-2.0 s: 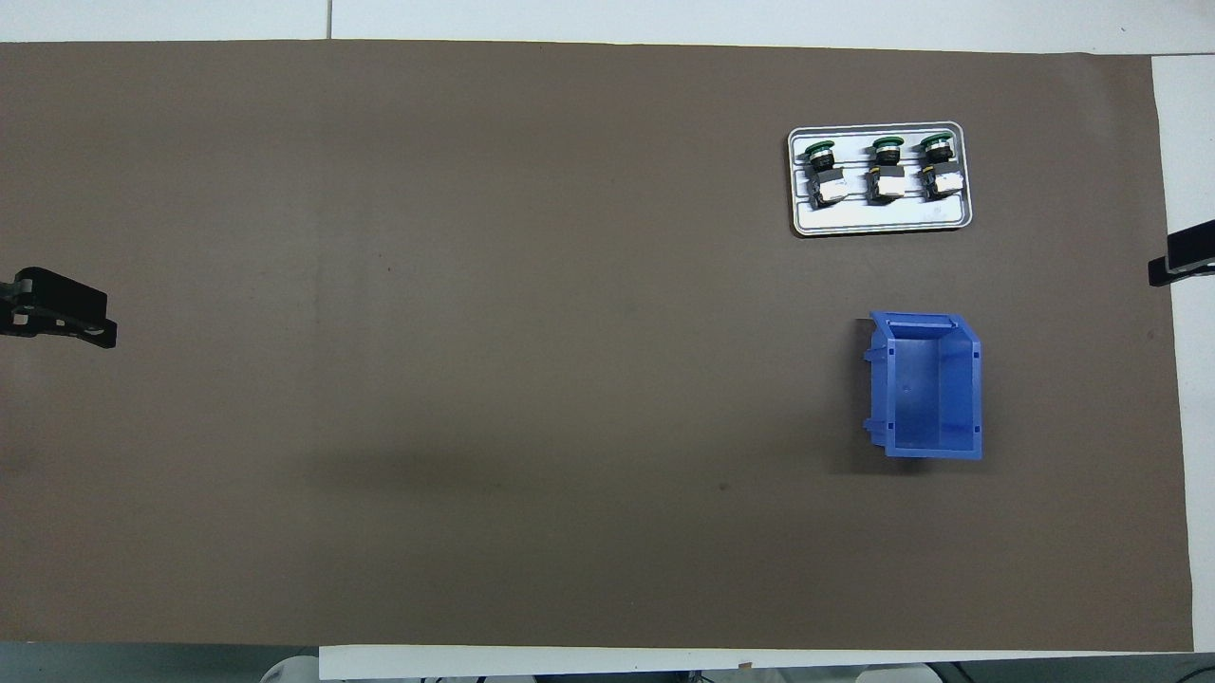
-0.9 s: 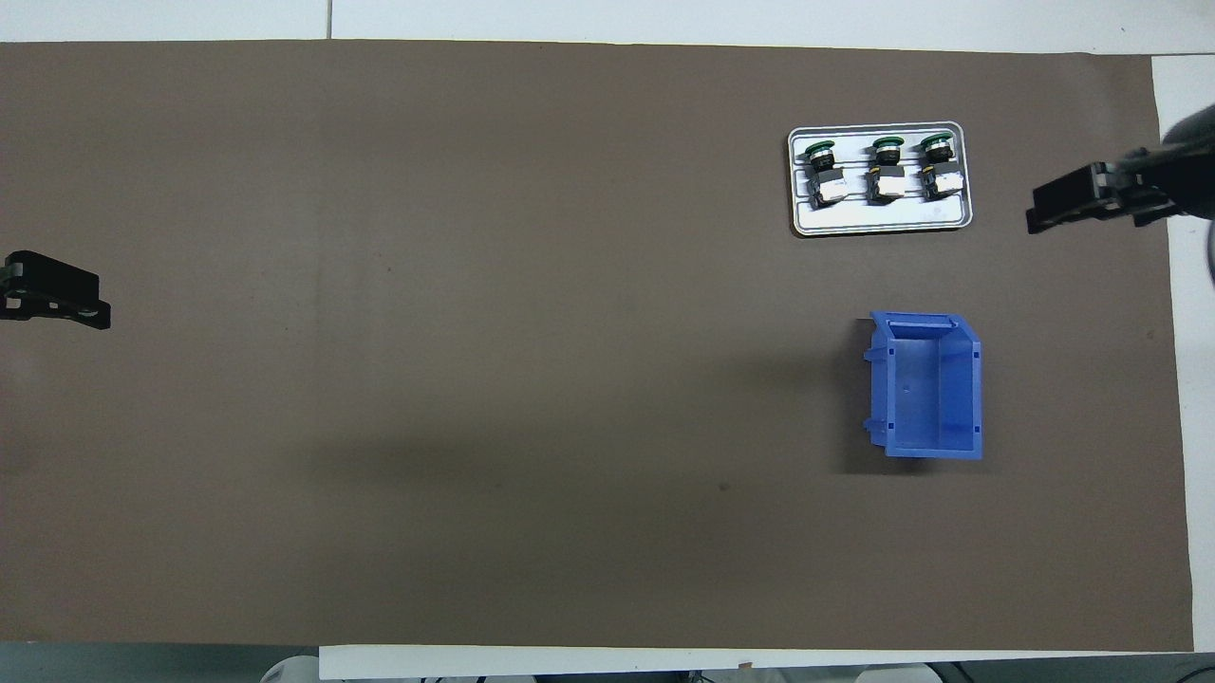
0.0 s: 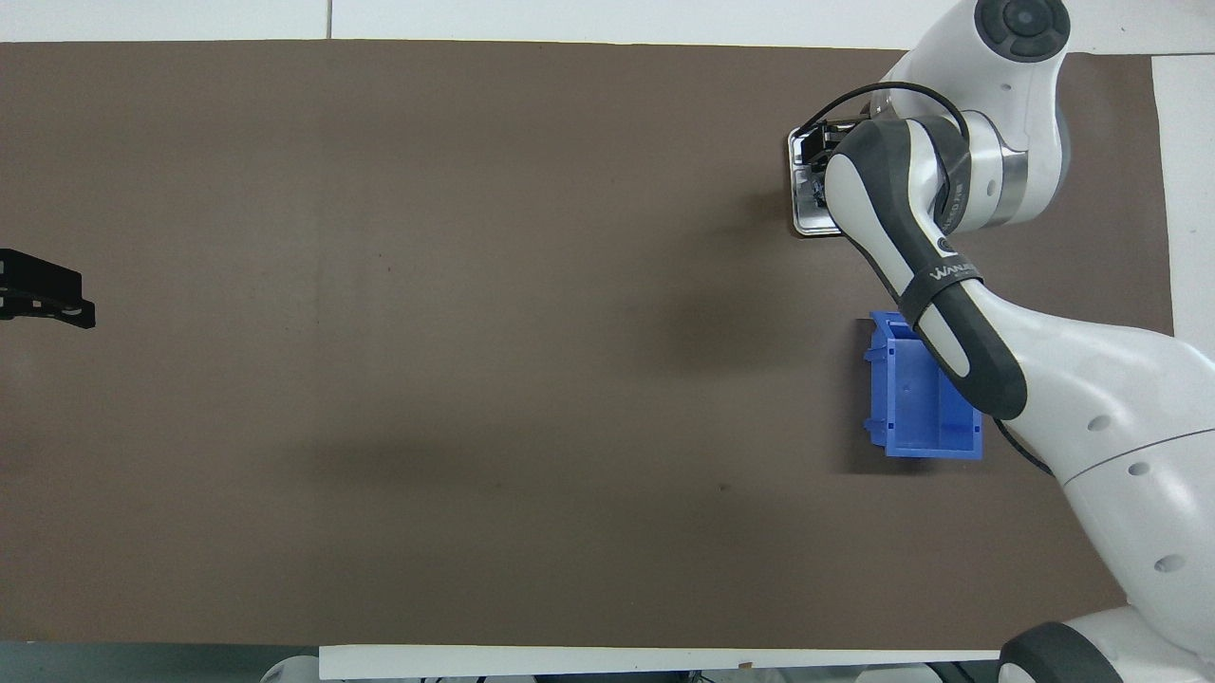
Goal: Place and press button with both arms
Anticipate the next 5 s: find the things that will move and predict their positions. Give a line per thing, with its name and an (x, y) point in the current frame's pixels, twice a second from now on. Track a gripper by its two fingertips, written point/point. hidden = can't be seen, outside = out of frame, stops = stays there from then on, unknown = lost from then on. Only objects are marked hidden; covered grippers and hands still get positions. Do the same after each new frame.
robot's right gripper: (883, 157)/(815, 161) (859, 166)/(797, 170) (853, 168)/(798, 174) (836, 174)/(809, 177) (797, 173)/(767, 171) (694, 246)/(667, 229) (657, 304)/(636, 278) (652, 306)/(639, 276) (610, 313)/(605, 283) (552, 338)/(548, 309) (556, 344)/(547, 294)

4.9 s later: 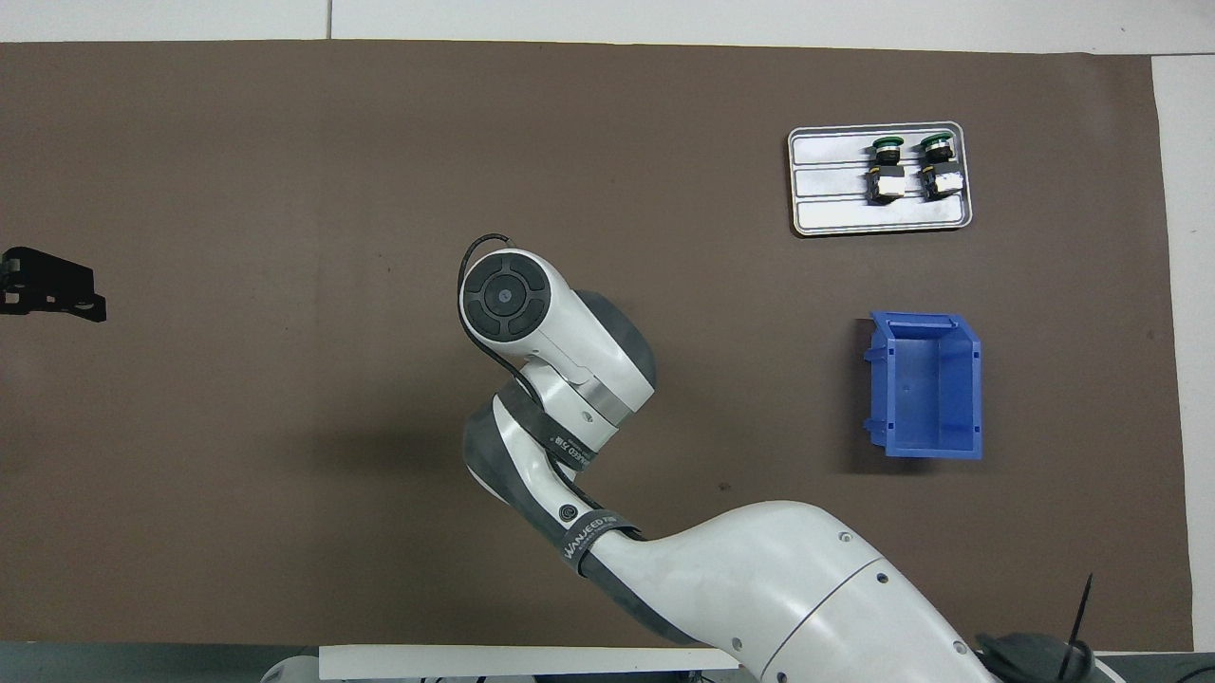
robot's left gripper: (91, 309)/outside (95, 306)/outside (184, 292)/(99, 354) (286, 270)/(237, 354) (388, 271)/(356, 351) (491, 268)/(479, 341) (543, 259)/(545, 328) (544, 268)/(553, 334) (557, 284)/(567, 346) (561, 299)/(570, 345) (564, 313)/(569, 334)
robot's right gripper: (555, 342)/(548, 299) (595, 316)/(571, 246) (824, 229)/(767, 162) (1106, 214)/(1010, 183) outside/(1155, 249) outside/(1138, 266) outside/(1161, 282) stops

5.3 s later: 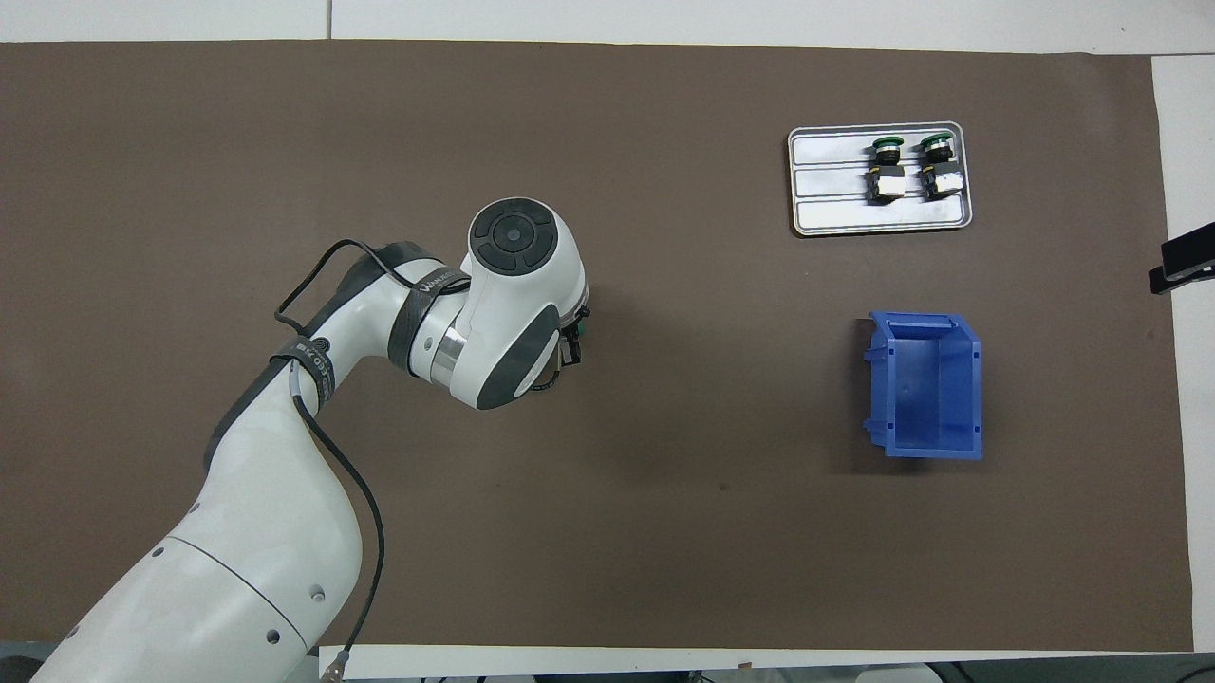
green push button switch: (552, 330) (532, 289) (495, 260) (486, 264) (469, 279) (473, 294) (478, 307) (484, 313) (490, 318) (502, 324) (505, 325)
robot's left gripper: (563, 312)/(567, 333) (533, 273)/(540, 297) (495, 248)/(504, 271) (485, 248)/(493, 272) (468, 262)/(474, 287) (475, 276)/(479, 301) (482, 293)/(484, 317) (479, 291)/(482, 315) (494, 303)/(498, 326) (507, 308)/(511, 332) (510, 307)/(515, 330)

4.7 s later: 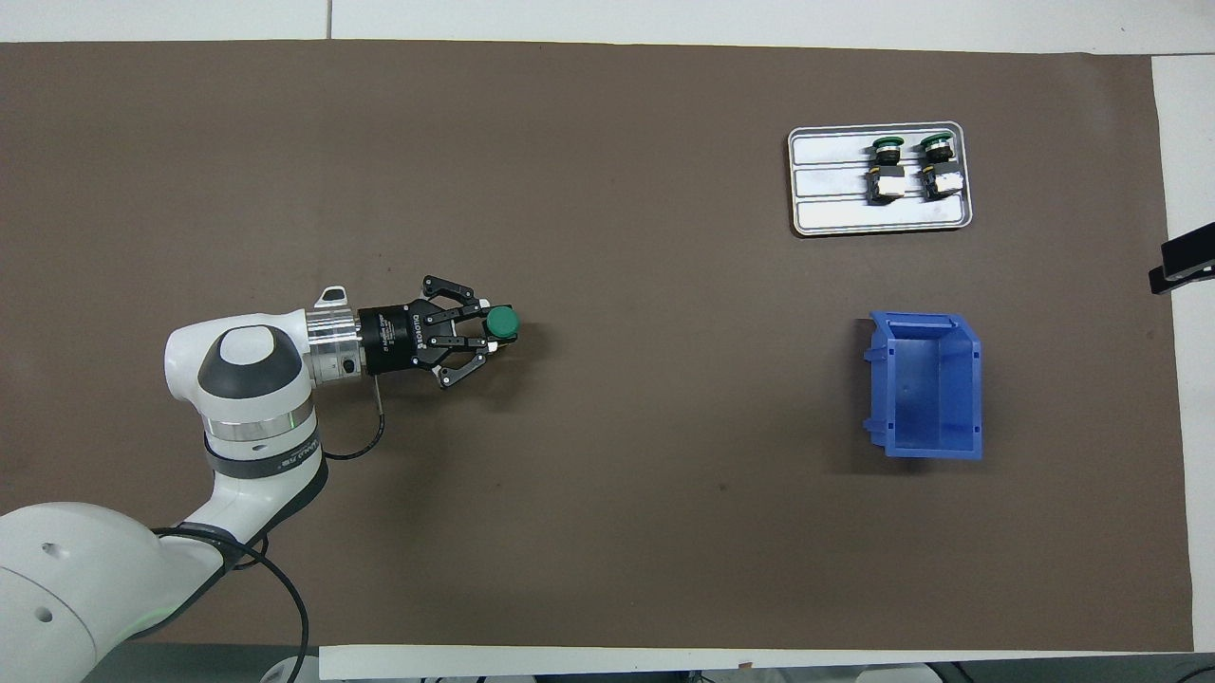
robot's left gripper: (505, 307)/(510, 330) (510, 310)/(515, 333) (511, 308)/(518, 339) (497, 291)/(511, 357) (495, 276)/(514, 346) (489, 282)/(501, 345) (498, 328)/(498, 336) (486, 338)/(485, 339) (473, 337)/(473, 338) (473, 333)/(473, 334) (476, 328)/(476, 328)

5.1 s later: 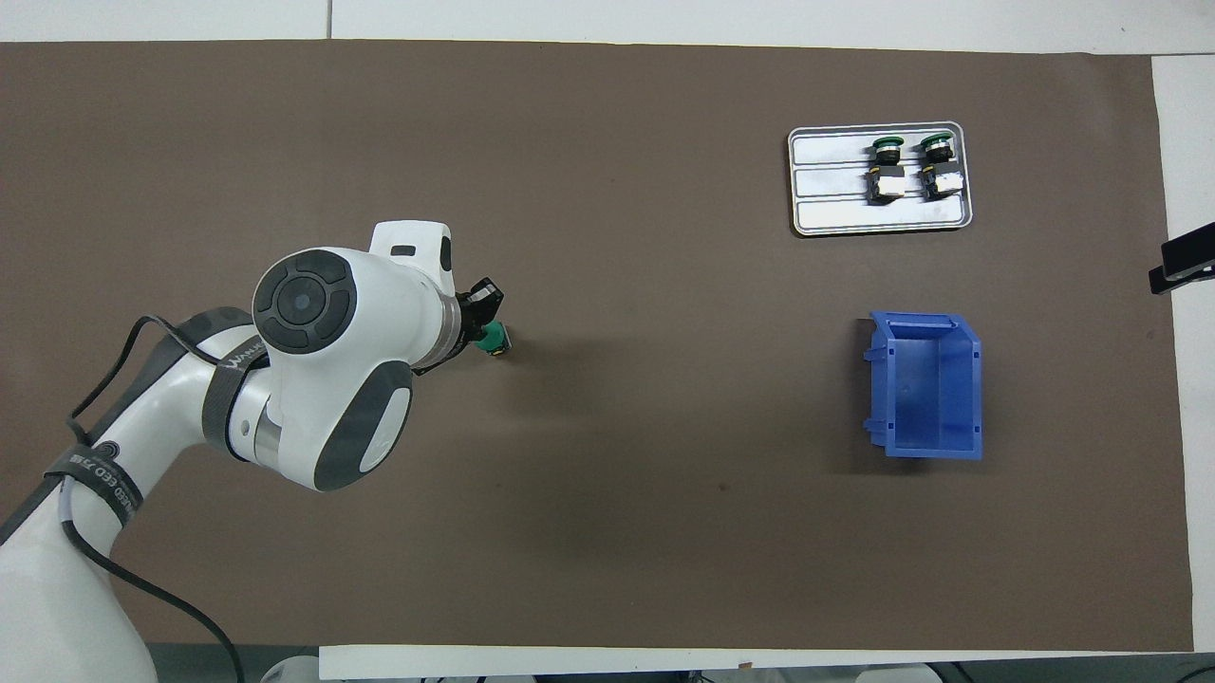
robot's left gripper: (477, 328)/(476, 328) (478, 325)/(477, 326) (481, 322)/(480, 322) (481, 323)/(480, 323) (480, 320)/(480, 320) (429, 276)/(417, 291) (301, 212)/(247, 276) (172, 231)/(98, 287) (90, 303)/outside (110, 340)/outside (113, 357)/(3, 368)
robot's right gripper: outside/(1158, 281) outside/(1158, 281) outside/(1158, 281) outside/(1158, 281) outside/(1158, 281) outside/(1158, 281) outside/(1160, 288) (980, 257)/(882, 262) (620, 278)/(530, 274) (496, 319)/(420, 323) (523, 297)/(453, 309)

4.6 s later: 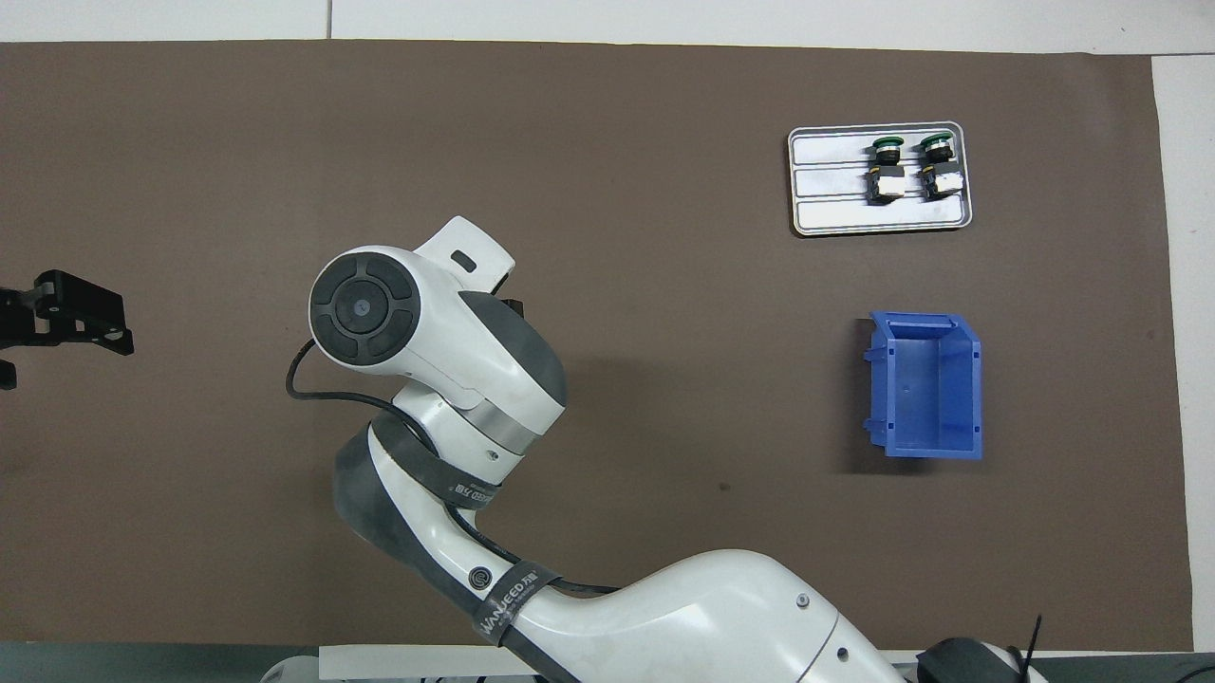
robot's left gripper: (118, 343)/(8, 375) (104, 357)/outside (80, 350)/outside (73, 329)/outside (70, 329)/outside (71, 329)/outside (69, 330)/outside (68, 330)/outside (59, 330)/outside (64, 329)/outside (82, 324)/outside
robot's right gripper: (499, 313)/(423, 320) (527, 302)/(458, 315) (523, 321)/(464, 333) (509, 325)/(484, 330) (529, 302)/(503, 307) (780, 234)/(751, 235) (967, 286)/(938, 286) (940, 331)/(913, 331) (978, 324)/(904, 324) (1067, 275)/(978, 273) outside/(1170, 314)

